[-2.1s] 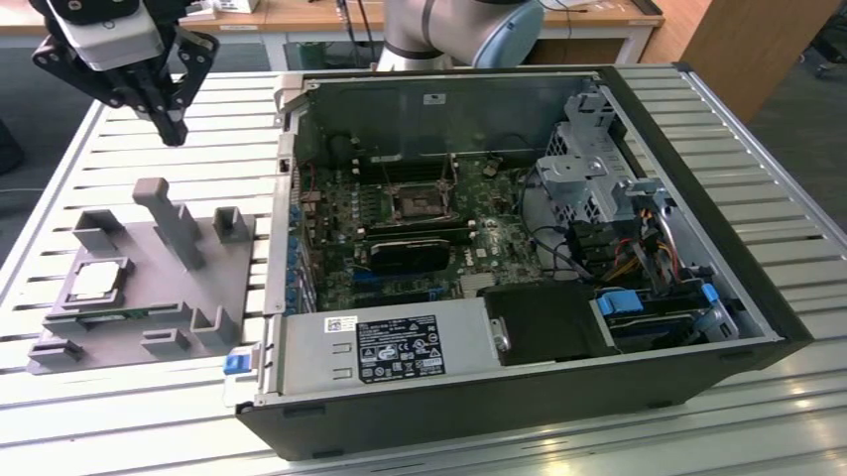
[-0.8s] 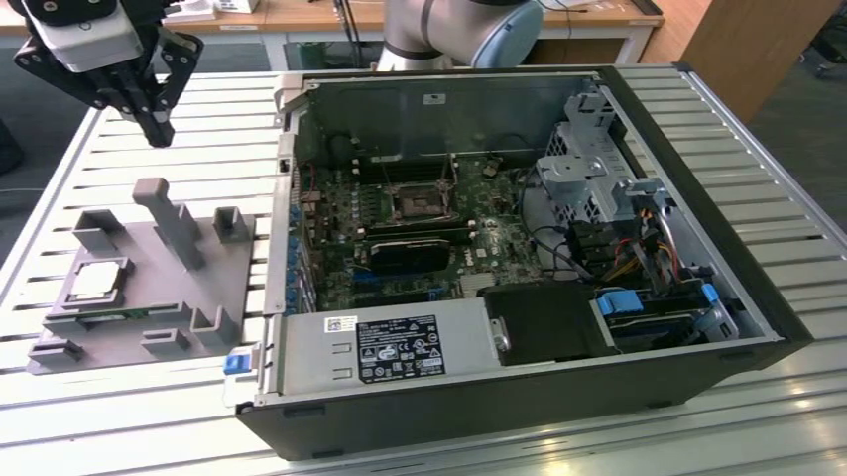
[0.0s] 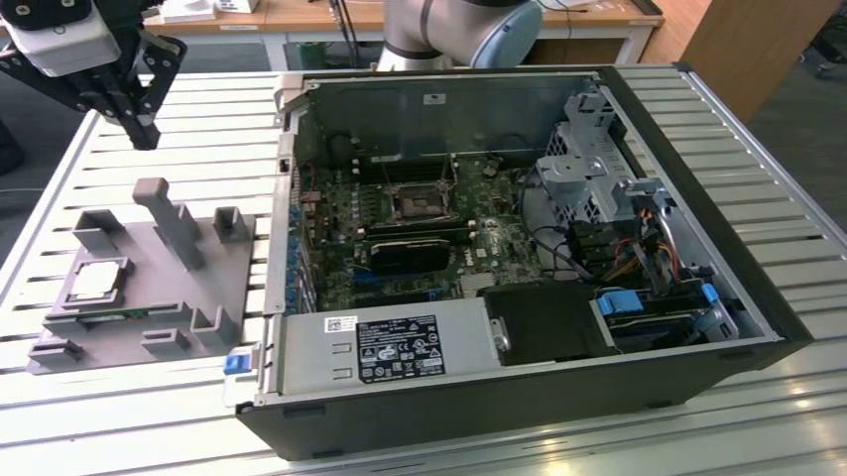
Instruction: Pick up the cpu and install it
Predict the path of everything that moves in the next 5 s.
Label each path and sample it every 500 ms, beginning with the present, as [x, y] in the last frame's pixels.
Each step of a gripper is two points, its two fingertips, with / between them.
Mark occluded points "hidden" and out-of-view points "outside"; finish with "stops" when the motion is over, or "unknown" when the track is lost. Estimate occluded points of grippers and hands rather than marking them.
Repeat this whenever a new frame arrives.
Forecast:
gripper: [158, 163]/[158, 163] [148, 164]/[148, 164] [143, 164]/[143, 164] [140, 165]/[140, 165] [136, 165]/[135, 165] [132, 166]/[131, 166] [128, 166]/[127, 166] [124, 167]/[123, 167] [120, 167]/[120, 167] [116, 167]/[116, 167] [110, 168]/[109, 168]

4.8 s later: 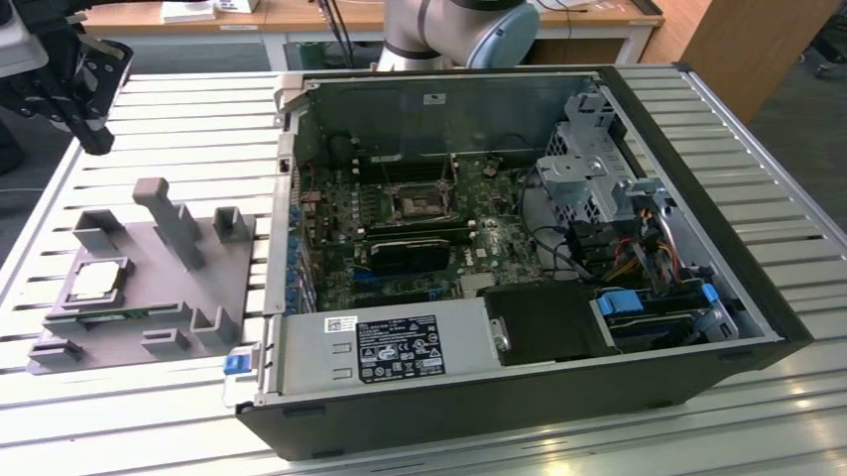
gripper: [113, 168]/[112, 168] [105, 169]/[105, 169] [100, 170]/[99, 170] [94, 170]/[94, 170] [88, 171]/[88, 171] [80, 172]/[80, 172] [70, 175]/[69, 175] [47, 177]/[47, 177] [25, 180]/[24, 180] [12, 181]/[11, 181] [10, 182]/[9, 182]

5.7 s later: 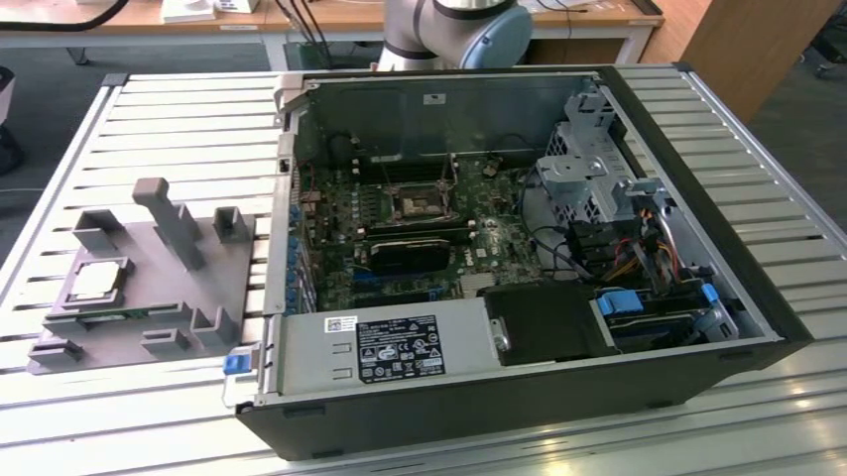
gripper: [12, 188]/[12, 188] [16, 197]/[15, 197] [18, 208]/[17, 208] [33, 219]/[8, 220] [50, 224]/[1, 225] [65, 225]/outside [76, 228]/outside [83, 231]/outside [88, 236]/[1, 242] [91, 243]/[12, 249] [94, 249]/[20, 255]

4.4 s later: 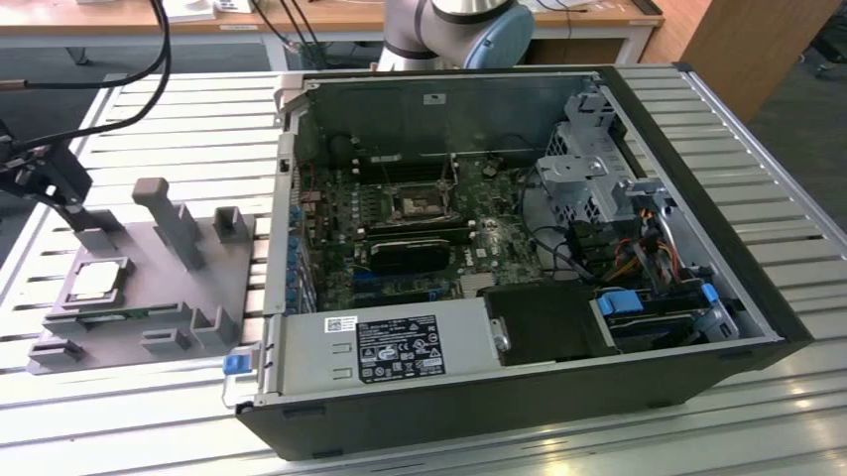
gripper: [90, 242]/[11, 247] [93, 247]/[17, 254] [96, 253]/[27, 259] [100, 258]/[33, 264] [105, 263]/[38, 269] [107, 265]/[41, 271] [109, 270]/[45, 276] [111, 274]/[47, 280] [115, 278]/[53, 284] [119, 281]/[56, 287] [122, 283]/[60, 289]

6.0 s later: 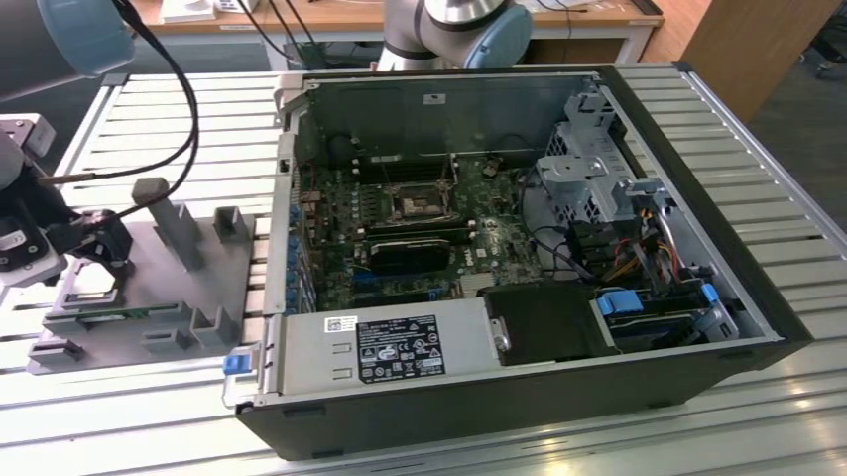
gripper: [128, 287]/[69, 293] [130, 288]/[71, 294] [128, 290]/[76, 295] stops

